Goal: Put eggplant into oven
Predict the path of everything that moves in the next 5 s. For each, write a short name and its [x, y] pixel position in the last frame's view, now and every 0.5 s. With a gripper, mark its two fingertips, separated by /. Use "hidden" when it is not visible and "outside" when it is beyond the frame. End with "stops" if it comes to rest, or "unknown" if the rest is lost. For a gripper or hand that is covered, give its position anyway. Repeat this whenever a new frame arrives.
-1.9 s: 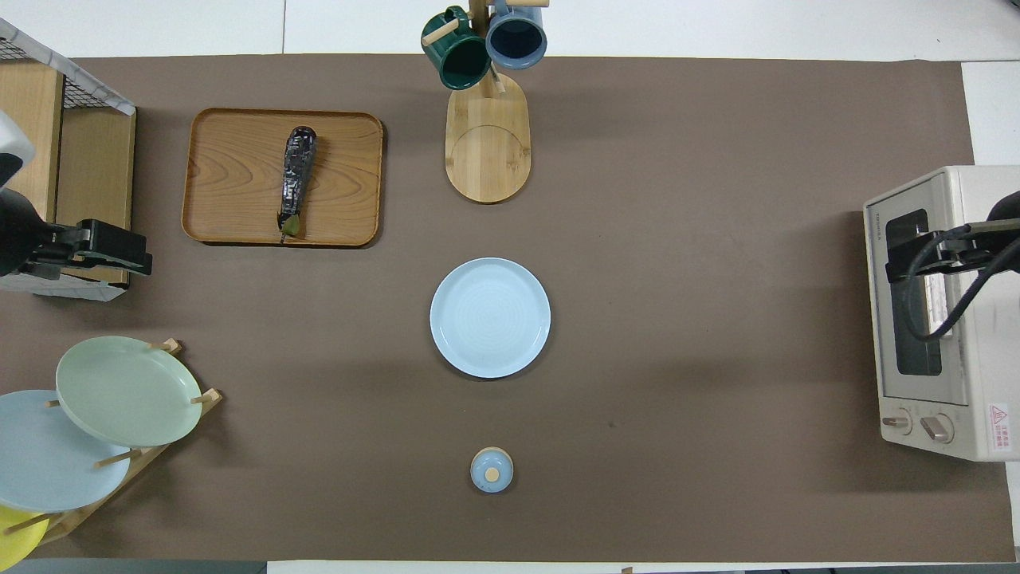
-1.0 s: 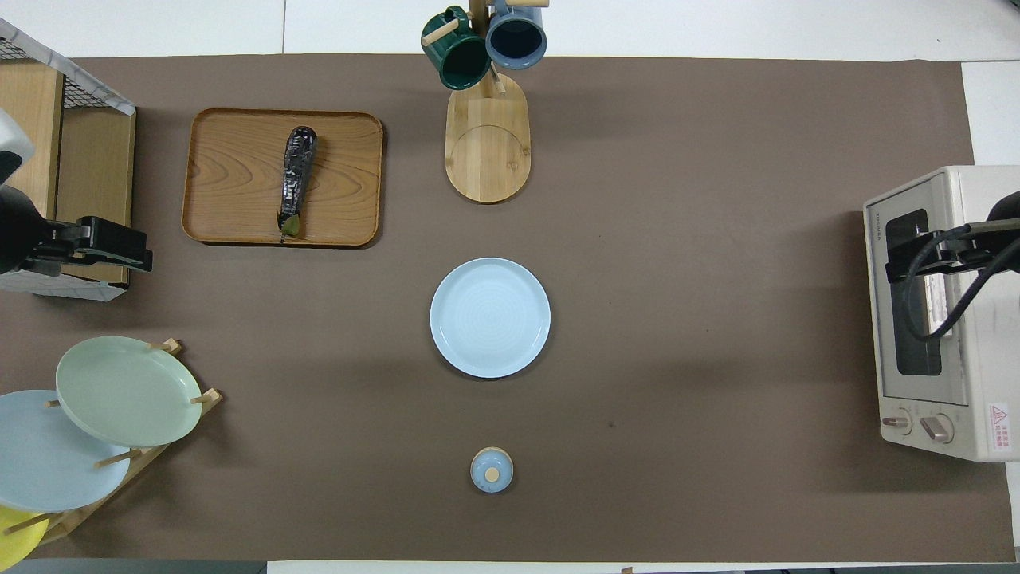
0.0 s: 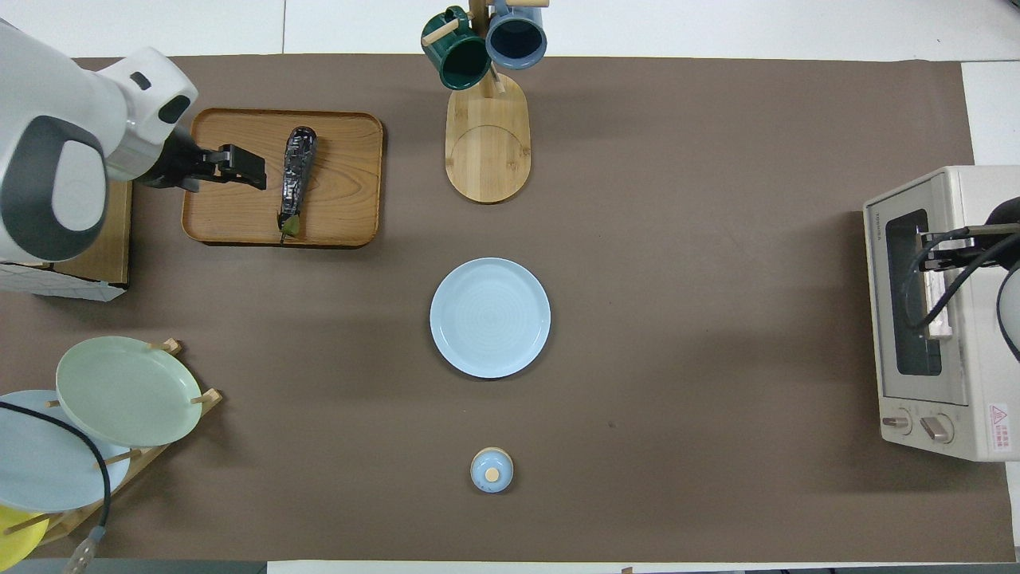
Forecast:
dark purple eggplant: [296, 182] [296, 182] [296, 182] [296, 182] [296, 182] [301, 180] [284, 174] [402, 274] [486, 348] [496, 357] [489, 340]
oven door with glass window: [916, 293] [916, 293] [916, 293] [916, 293] [905, 293] [851, 295] [826, 300] stops
robot's left gripper: [255, 179]/[192, 182] [319, 185]/[266, 185] [312, 177]/[259, 171] [318, 183]/[266, 176] [318, 185]/[271, 179] [305, 184]/[287, 182] [292, 186]/[273, 185] [406, 276]/[385, 276] [500, 351]/[481, 352] [499, 349]/[481, 351] [500, 332]/[466, 335]
robot's right gripper: [939, 261]/[921, 261] [932, 267]/[931, 267] [928, 269]/[927, 269] [935, 272]/[935, 272] [926, 270]/[925, 270] [804, 252]/[803, 252] [761, 257]/[761, 257] [733, 236]/[732, 236] [733, 236]/[694, 233] [742, 241]/[689, 237] [731, 235]/[670, 232]

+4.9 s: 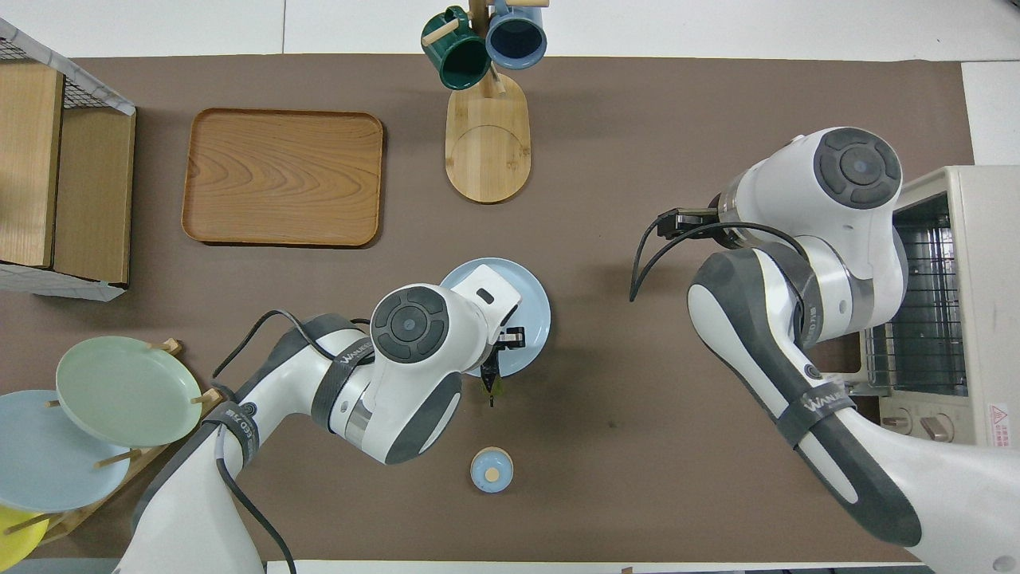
dark purple eggplant: [489, 341] [486, 336] [486, 336] [486, 336] [486, 336] [484, 336] [509, 332] [602, 310] [760, 292] hidden hidden
light blue plate: [491, 317] [491, 317] [491, 317] [491, 317] [491, 317] [489, 317] [511, 314] [608, 292] [760, 276] hidden hidden
robot's left gripper: [500, 337]/[472, 339] [424, 274]/[360, 282] [219, 247]/[148, 251] [179, 286]/[100, 288] [168, 298]/[86, 299] [148, 266]/[61, 264] [158, 272]/[74, 271] [148, 258]/[63, 261] [143, 257]/[58, 260] [140, 258]/[54, 261] [132, 257]/[45, 261]
robot's right gripper: [731, 234]/[671, 232] [715, 228]/[654, 225] [550, 248]/[486, 244] [471, 276]/[410, 275] [458, 295]/[404, 296] [447, 313]/[413, 316] [445, 311]/[442, 312] [553, 284]/[551, 284] [704, 263]/[702, 263] [782, 278]/[780, 278] [820, 284]/[818, 284]

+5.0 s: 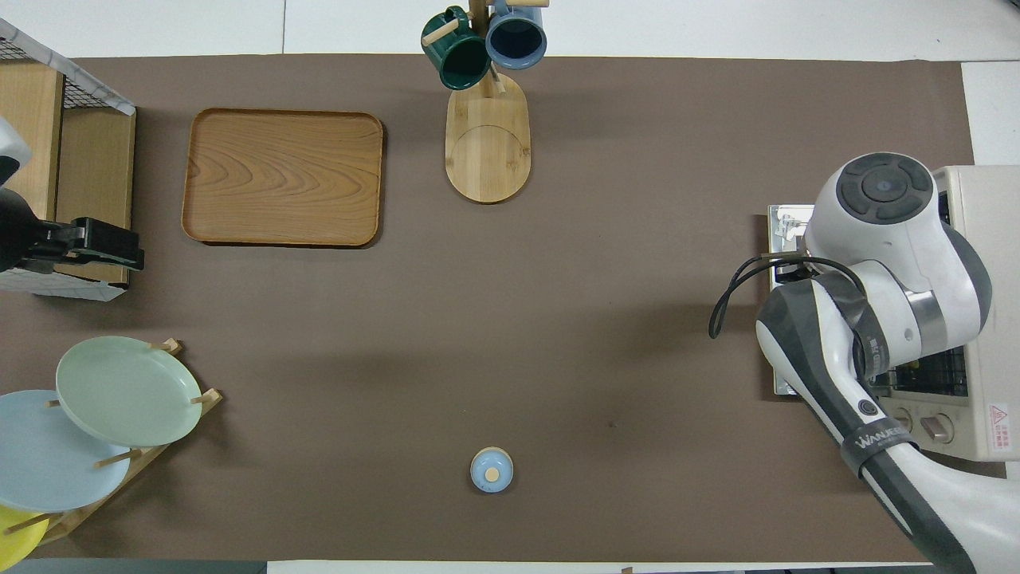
oven door with glass window: [826, 300] [826, 300] [826, 300] [826, 300] [826, 300] [826, 300] [826, 300] [826, 300] [838, 297] [877, 295] [908, 293]
robot's right gripper: [820, 284]/[818, 284] [847, 279]/[845, 280] [852, 289]/[850, 289] [860, 291]/[833, 293] [782, 272]/[769, 273] [740, 282]/[740, 282] [746, 293]/[745, 293] [763, 295]/[762, 295] [774, 291]/[773, 291] [842, 278]/[841, 278] [930, 274]/[929, 274]

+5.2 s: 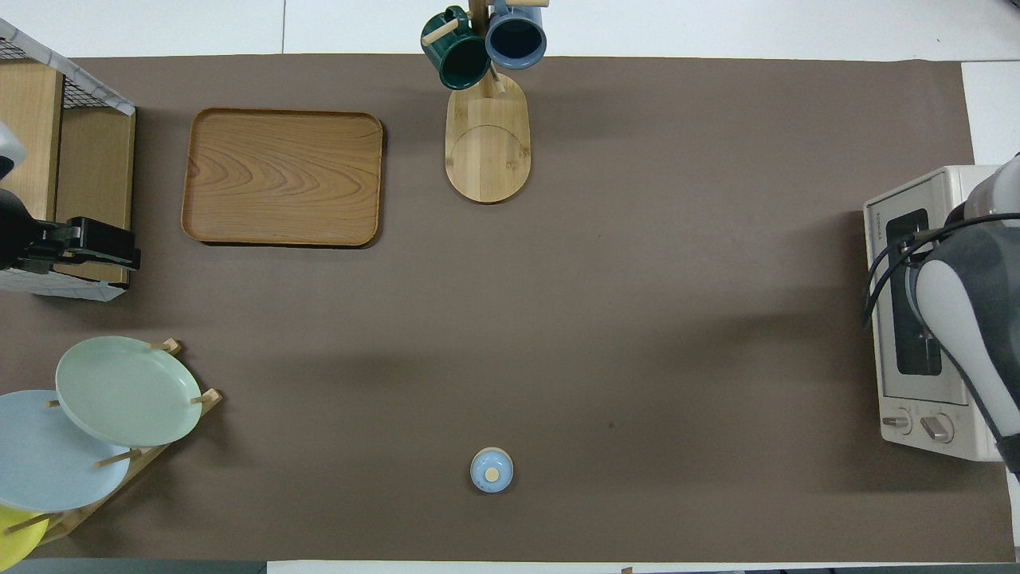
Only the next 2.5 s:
robot's right gripper: [928, 262]/[927, 263] [929, 230]/[921, 230] [949, 239]/[898, 243] [980, 239]/[896, 245] [982, 236]/[896, 241] [1002, 245]/[913, 247]

